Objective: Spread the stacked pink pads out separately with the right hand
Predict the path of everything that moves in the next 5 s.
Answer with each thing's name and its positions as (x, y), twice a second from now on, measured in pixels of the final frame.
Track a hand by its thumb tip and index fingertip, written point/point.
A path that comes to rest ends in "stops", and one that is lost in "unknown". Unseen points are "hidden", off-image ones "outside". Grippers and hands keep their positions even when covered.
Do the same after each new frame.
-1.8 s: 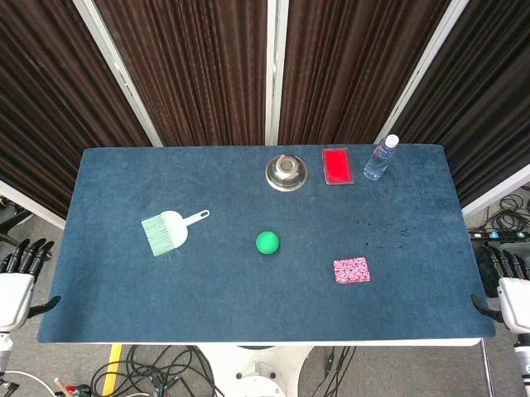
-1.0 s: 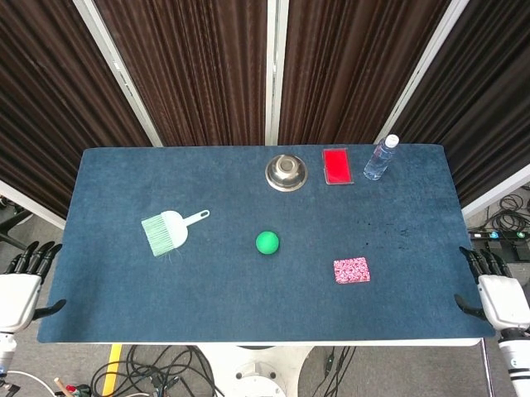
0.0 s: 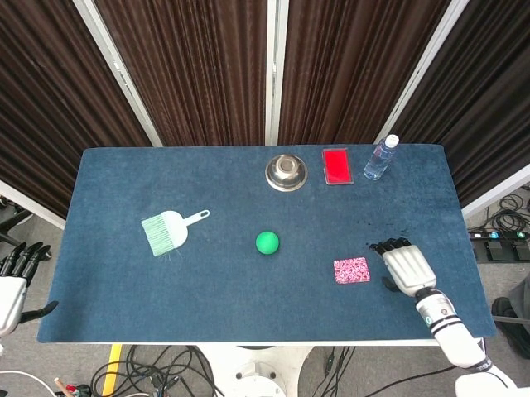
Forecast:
pink patterned pad: (351, 270) (351, 270) (351, 270) (351, 270) (351, 270) (351, 270) (351, 270) (351, 270) (351, 270) (351, 266) (353, 252)
left robot hand: (57, 302)/(50, 246) (52, 303)/(43, 246) (50, 303)/(41, 246) (49, 304)/(39, 248) (47, 305)/(37, 249) (45, 305)/(34, 250) stops
right robot hand: (383, 278)/(369, 246) (367, 278)/(353, 249) (361, 280)/(347, 251) (359, 283)/(343, 254) (357, 284)/(341, 254) (355, 284)/(340, 254) (354, 283)/(340, 255) (354, 283)/(340, 256) (354, 281)/(342, 256) (354, 278)/(341, 252) (355, 265)/(344, 239)

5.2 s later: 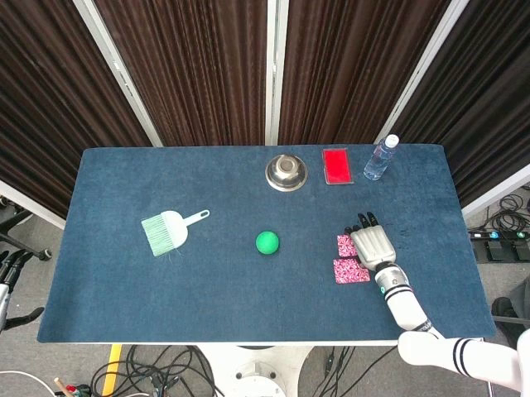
pink patterned pad: (354, 245) (344, 232) (339, 232) stops
right robot hand: (356, 257)/(346, 231) (346, 244)/(336, 218) (347, 249)/(329, 212) (351, 265)/(332, 224) (356, 285)/(338, 244) (354, 288)/(336, 250) (354, 286)/(338, 254) (353, 284)/(340, 256) (352, 284)/(341, 257) (353, 282)/(341, 256) (353, 277)/(342, 251)

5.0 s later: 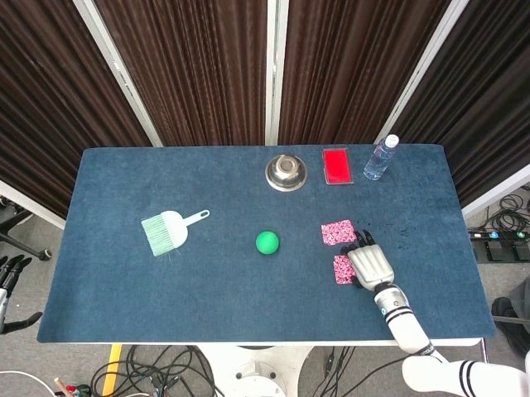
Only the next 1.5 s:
pink patterned pad: (352, 265) (376, 253) (405, 256) (402, 257)
right robot hand: (353, 277)/(342, 251) (372, 266)/(367, 238) (402, 268)/(397, 239) (402, 270)/(392, 233)

